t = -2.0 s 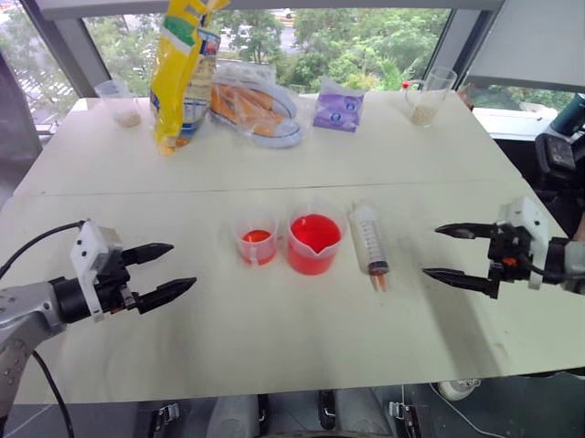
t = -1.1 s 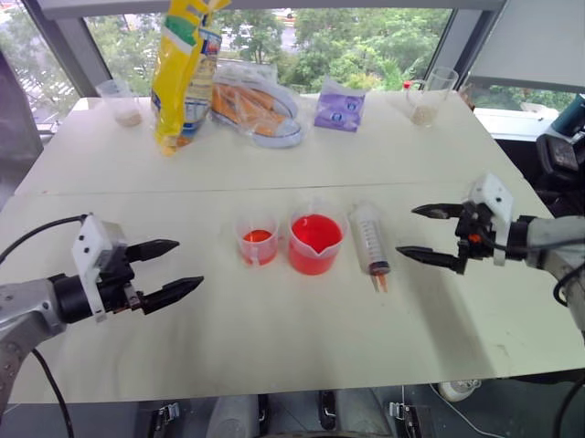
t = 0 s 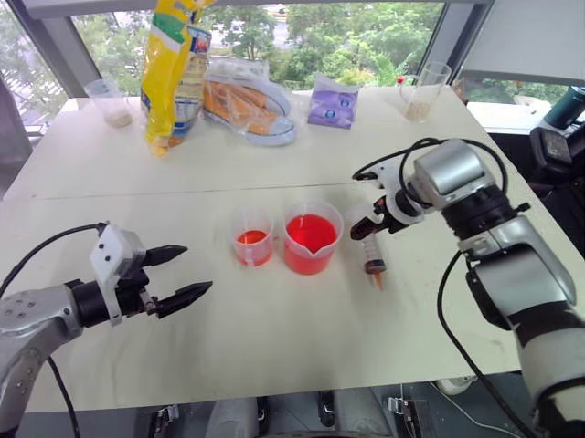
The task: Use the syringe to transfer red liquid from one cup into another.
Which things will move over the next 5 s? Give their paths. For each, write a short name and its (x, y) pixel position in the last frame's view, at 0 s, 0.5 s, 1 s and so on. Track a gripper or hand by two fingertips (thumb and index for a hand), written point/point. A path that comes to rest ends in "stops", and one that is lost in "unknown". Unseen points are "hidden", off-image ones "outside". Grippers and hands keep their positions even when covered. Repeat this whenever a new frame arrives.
clear syringe with orange tip: (369, 244) (381, 247) (403, 217) (373, 114) (319, 178) (308, 195) (307, 200) (308, 202) (313, 200) (315, 197) (308, 196)
left gripper: (213, 282)/(188, 248) (214, 279)/(186, 245) (206, 252)/(179, 218) (205, 196)/(177, 159) (236, 168)/(215, 130) (281, 172)/(263, 133) (297, 171)/(286, 148) (310, 167)/(307, 161) (317, 160)/(313, 153) (321, 154)/(315, 144) (312, 163)/(301, 141)
right gripper: (351, 237)/(354, 227) (354, 236)/(367, 225) (379, 209)/(397, 198) (350, 105)/(376, 92) (296, 176)/(324, 162) (286, 194)/(313, 178) (286, 199)/(312, 183) (287, 202)/(313, 186) (292, 201)/(318, 186) (295, 201)/(321, 186) (287, 207)/(312, 191)

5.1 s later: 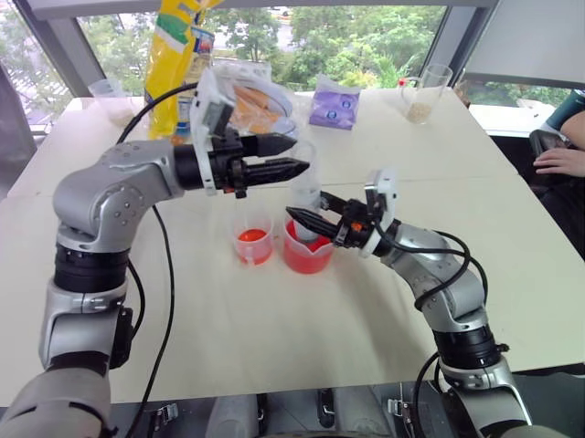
clear syringe with orange tip: (306, 195) (309, 170) (273, 129) (242, 171) (238, 183) (232, 185) (226, 182) (234, 179) (257, 163) (292, 104) (381, 137)
left gripper: (310, 164)/(298, 141) (259, 163)/(240, 128) (205, 106)/(179, 70) (221, 102)/(191, 67) (248, 120)/(228, 97) (233, 123)/(228, 116) (225, 125)/(220, 119) (231, 138)/(218, 123) (240, 164)/(210, 130) (220, 185)/(193, 153) (229, 204)/(203, 172)
right gripper: (285, 208)/(310, 193) (286, 183)/(314, 166) (248, 145)/(278, 127) (220, 182)/(246, 164) (217, 195)/(241, 176) (211, 198)/(234, 177) (203, 191)/(227, 170) (210, 182)/(233, 161) (235, 158)/(258, 141) (271, 86)/(298, 79) (361, 122)/(383, 115)
human hand on the left: outside (521, 106)/(507, 111) (490, 140)/(482, 134) (493, 144)/(484, 137) (488, 140)/(480, 134) (490, 142)/(482, 135) (493, 144)/(484, 137) (492, 143)/(483, 137) (489, 140)/(482, 134) (494, 138)/(486, 133) outside

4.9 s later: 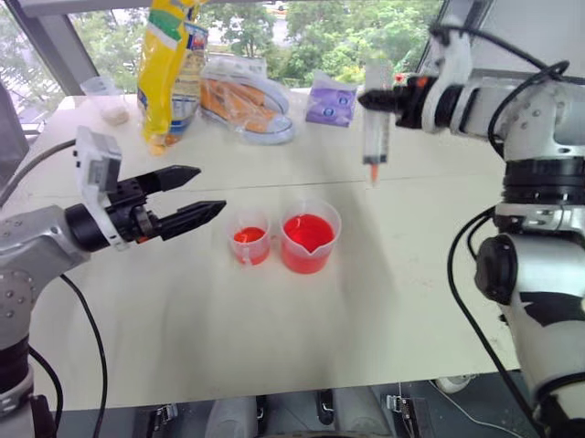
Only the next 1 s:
clear syringe with orange tip: (377, 114) (400, 229) (397, 229)
left gripper: (227, 202)/(201, 170) (237, 215)/(213, 181) (239, 236)/(218, 199)
right gripper: (357, 99)/(380, 92) (378, 216)/(396, 206) (373, 203)/(402, 190)

